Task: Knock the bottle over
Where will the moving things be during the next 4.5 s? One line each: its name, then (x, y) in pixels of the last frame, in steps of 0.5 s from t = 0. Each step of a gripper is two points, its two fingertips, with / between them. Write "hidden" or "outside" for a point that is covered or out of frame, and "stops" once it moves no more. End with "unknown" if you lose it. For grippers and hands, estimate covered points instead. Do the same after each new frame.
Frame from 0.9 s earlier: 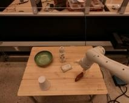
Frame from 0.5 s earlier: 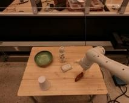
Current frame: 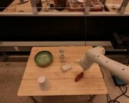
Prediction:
small white labelled bottle: (62, 55) (62, 55) (62, 55) (62, 55) (62, 55) (62, 55) (62, 55) (62, 55) (62, 55) (60, 59)
robot's right gripper: (83, 75)/(74, 63) (83, 75)/(74, 63) (83, 75)/(74, 63) (84, 68)/(76, 57) (81, 55)/(73, 45) (79, 51)/(73, 44) (69, 46)/(68, 44) (65, 46)/(65, 45) (62, 46)/(62, 46) (59, 52)/(58, 52)

